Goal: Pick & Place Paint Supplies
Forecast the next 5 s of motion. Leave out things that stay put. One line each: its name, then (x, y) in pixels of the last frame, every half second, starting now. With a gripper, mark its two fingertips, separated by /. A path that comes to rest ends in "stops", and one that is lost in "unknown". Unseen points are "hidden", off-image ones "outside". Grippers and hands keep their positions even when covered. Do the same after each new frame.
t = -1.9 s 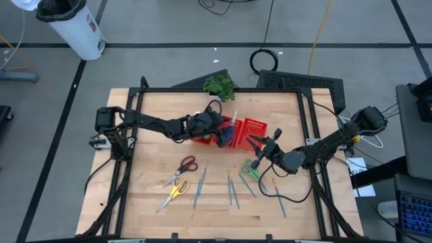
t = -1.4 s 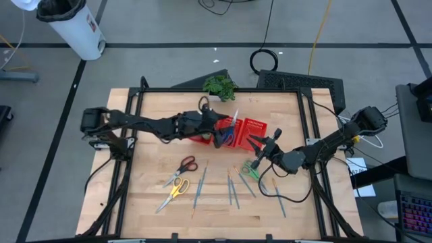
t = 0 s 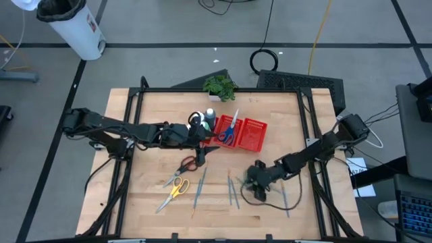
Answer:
blue paintbrush: (285, 198) (308, 201) (314, 202) (313, 200) (312, 194) (312, 194) (311, 193) (311, 192) hidden hidden (283, 179)
robot's right gripper: (245, 189)/(246, 183) (247, 184)/(246, 178) (249, 188)/(248, 181) (285, 203)/(285, 202) (319, 233)/(319, 233) (319, 210)/(319, 210) (295, 198)/(295, 198) (313, 194)/(313, 194) (308, 195)/(308, 195) (290, 184)/(290, 184) (277, 182)/(277, 182)

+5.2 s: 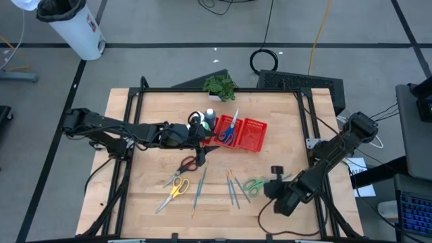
green-handled scissors: (260, 184) (259, 184) hidden hidden hidden hidden (242, 167) (239, 159) (240, 146) (244, 127) (246, 128)
blue paintbrush: (283, 179) hidden hidden (302, 228) (298, 230) (295, 231) stops
robot's left gripper: (217, 135)/(220, 146) (217, 135)/(220, 146) (217, 135)/(220, 146) (217, 135)/(220, 146) (217, 135)/(220, 146) (219, 137)/(222, 148) (232, 149)/(234, 159) (232, 145)/(234, 153) (232, 142)/(233, 143) (235, 126)/(236, 127) (233, 126)/(233, 127)
robot's right gripper: (263, 190)/(263, 189) (243, 183)/(242, 175) (246, 184)/(244, 179) (242, 181)/(242, 180) (239, 179)/(239, 178) (237, 178)/(237, 178) (236, 153)/(236, 153) (233, 149)/(233, 149) (242, 141)/(244, 138) (244, 160)/(246, 152) (258, 137)/(259, 131)

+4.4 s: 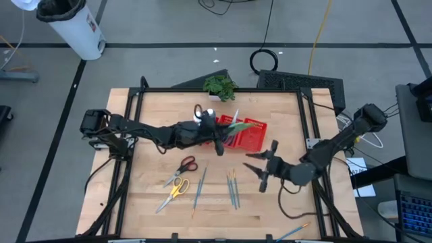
green-handled scissors: (243, 126) (246, 128) (248, 129) (249, 130) (248, 131) (248, 130) (248, 132) (248, 136) (246, 137) (241, 140) (239, 139)
robot's left gripper: (234, 126)/(234, 128) (233, 126)/(234, 128) (232, 128)/(232, 130) (232, 129)/(232, 131) (232, 130)/(232, 132) (231, 130)/(231, 132) (231, 132)/(231, 134) (232, 135)/(232, 136) (233, 136)/(233, 138) (234, 141)/(235, 148) (233, 147)/(233, 148)
robot's right gripper: (244, 162)/(246, 154) (257, 138)/(258, 132) (256, 136)/(257, 129) (262, 133)/(262, 129) (260, 135)/(260, 128) (264, 132)/(264, 123) (265, 133)/(265, 123) (265, 132)/(264, 128) (257, 131)/(257, 130) (243, 132)/(243, 132) (239, 132)/(239, 132)

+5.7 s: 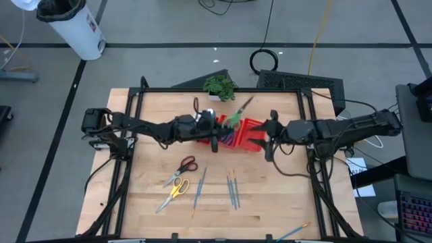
green-handled scissors: (237, 115) (238, 123) (240, 130) (240, 132) (240, 134) (237, 129) (234, 124) (232, 130) stops
robot's left gripper: (233, 130)/(234, 131) (234, 136)/(234, 137) (234, 142)/(234, 143) (233, 143)/(233, 144) (233, 143)/(233, 144) (227, 131)/(229, 144) (211, 125)/(214, 143) stops
robot's right gripper: (249, 138)/(250, 128) (259, 115)/(262, 106) (254, 121)/(254, 112) (253, 126)/(253, 121) (255, 124)/(255, 124) (258, 123)/(258, 123) (246, 113)/(246, 113) (240, 119)/(240, 119) (236, 120)/(236, 120) (235, 118)/(236, 116) (236, 111)/(238, 105)

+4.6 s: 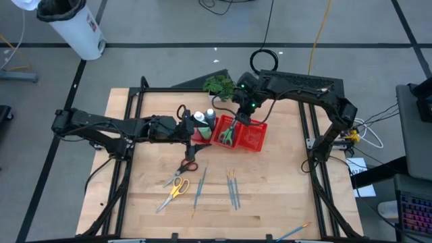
blue paintbrush: (292, 232) (292, 232) (292, 232) (292, 232) (292, 232) (292, 232) (292, 232) (292, 229) (275, 209) (236, 215) (225, 232)
robot's right gripper: (235, 118)/(235, 115) (237, 108)/(240, 102) (251, 149)/(251, 143) (281, 223)/(279, 218) outside/(276, 238) (285, 240)/(281, 233) (291, 230)/(288, 224) (284, 212)/(284, 211) (267, 204)/(267, 204) (249, 178)/(249, 178) (249, 172)/(249, 170)

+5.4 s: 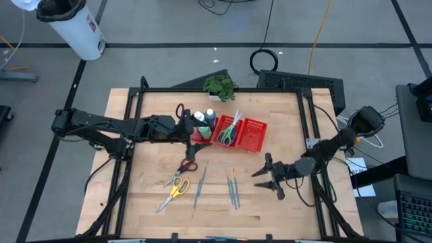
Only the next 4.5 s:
blue paintbrush: (227, 238) (227, 238) (227, 238) (227, 236) (227, 234) (238, 205) (246, 165) (230, 132) (221, 127) (220, 128)
robot's right gripper: (254, 187)/(252, 178) (240, 223)/(238, 213) outside/(238, 236) (239, 237)/(238, 231) (240, 222)/(240, 222) (236, 206)/(236, 206) (244, 159)/(244, 159) (243, 146)/(243, 146) (235, 137)/(236, 134) (223, 109)/(228, 103)

